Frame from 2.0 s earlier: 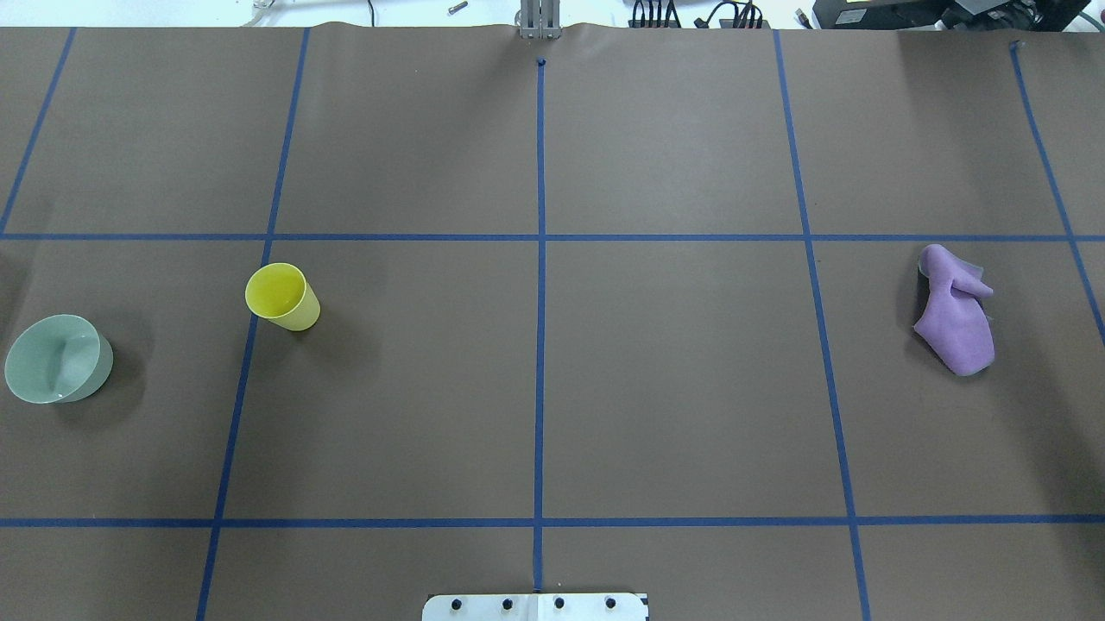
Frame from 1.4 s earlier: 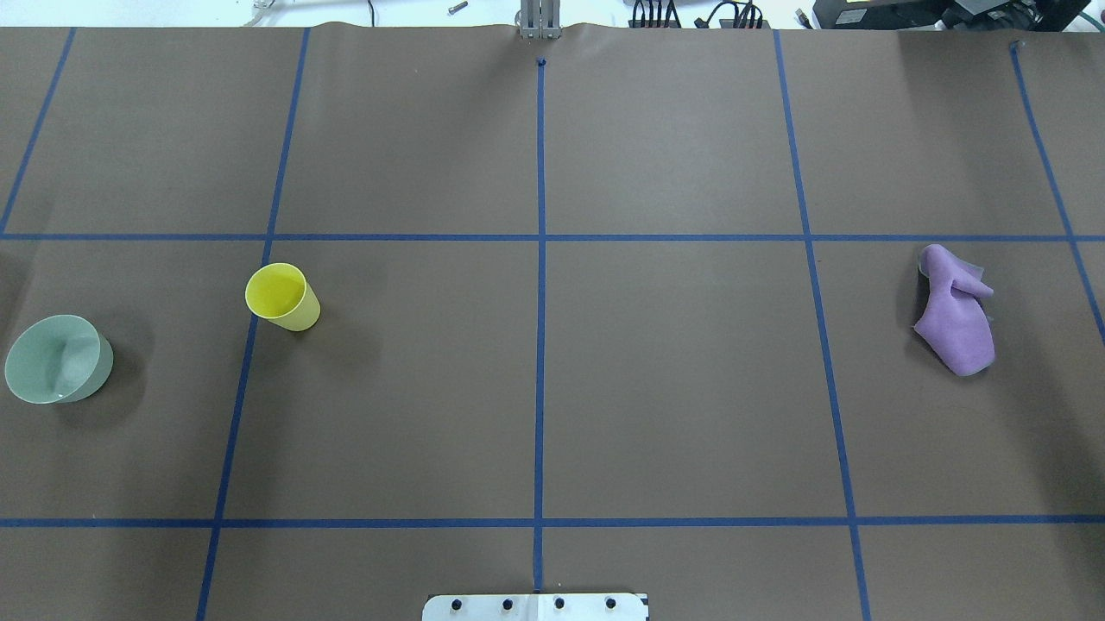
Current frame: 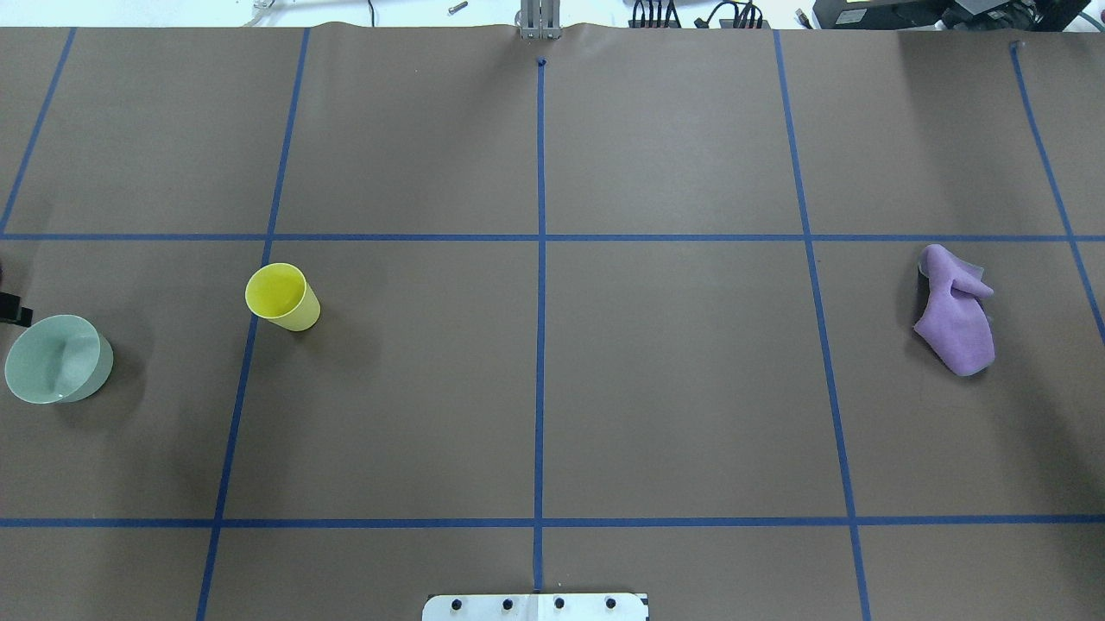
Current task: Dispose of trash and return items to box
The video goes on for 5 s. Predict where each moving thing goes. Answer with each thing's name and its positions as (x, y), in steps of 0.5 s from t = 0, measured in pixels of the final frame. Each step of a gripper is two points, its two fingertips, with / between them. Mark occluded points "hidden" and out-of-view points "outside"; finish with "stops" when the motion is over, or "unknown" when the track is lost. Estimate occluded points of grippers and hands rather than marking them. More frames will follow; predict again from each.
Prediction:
pale green bowl: (59, 359) (59, 359) (59, 359) (64, 359) (78, 363) (5, 305) hidden hidden hidden hidden hidden
robot's left gripper: outside/(19, 317) (46, 345)/(115, 345) (74, 351)/(139, 350) (121, 349)/(141, 348) (111, 351)/(114, 351) outside outside outside outside outside outside
robot's right gripper: outside (1100, 279)/outside (1098, 280)/outside (1097, 281)/outside (1089, 277)/outside (1084, 273)/outside (1045, 267)/(1103, 254) (976, 283)/(1033, 275) (945, 290)/(1004, 284) (904, 281)/(963, 280) (892, 287)/(948, 285)

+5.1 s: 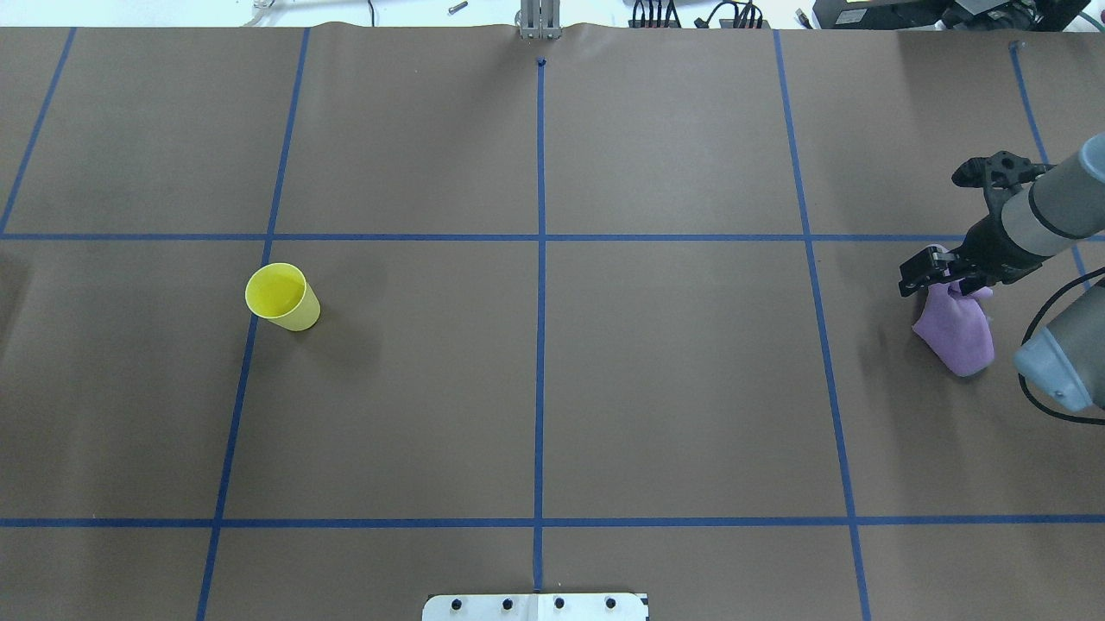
purple cloth: (955, 314) (949, 301) (943, 288) (985, 262) (1084, 245) hidden hidden hidden hidden hidden hidden
robot's left gripper: outside outside outside/(8, 227) (84, 248)/(145, 228) (159, 257)/(223, 235) (190, 273)/(254, 252) (207, 289)/(271, 269) (226, 312)/(279, 298) (259, 310)/(262, 309) (151, 237)/(153, 236) outside
robot's right gripper: (891, 287)/(946, 286) (911, 293)/(922, 293) (934, 283)/(935, 283) (1026, 235)/(1027, 235) outside outside outside outside outside outside outside

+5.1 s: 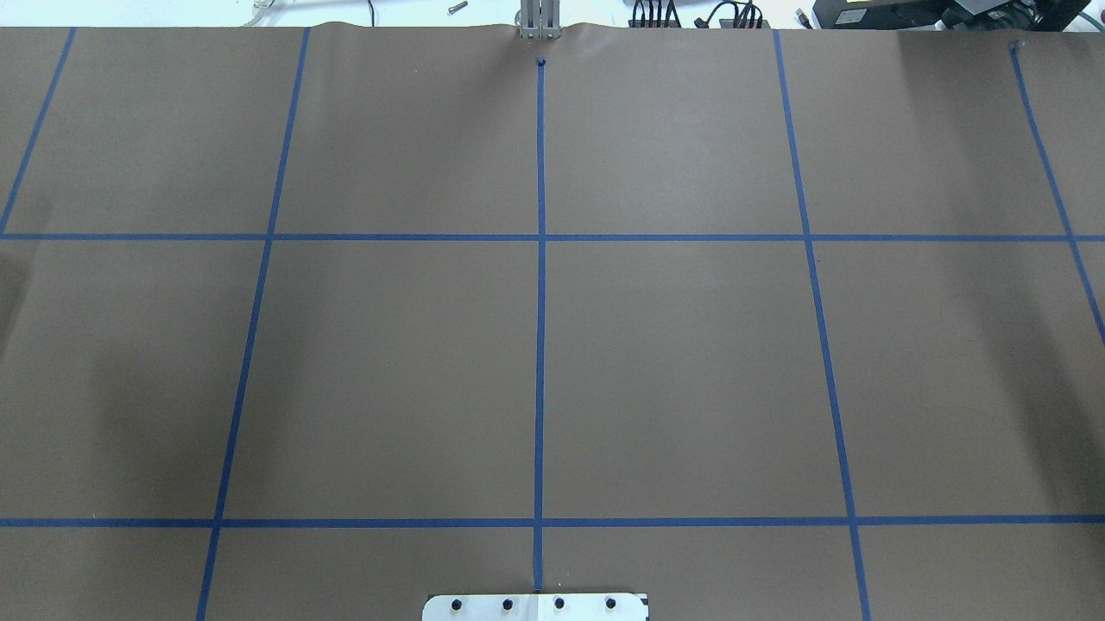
robot's right gripper: outside (1098, 237)/outside (1081, 243)/outside (1080, 245)/outside (1079, 244)/outside (1079, 244)/outside (1079, 244)/outside (1078, 243)/outside (1074, 240)/outside stops

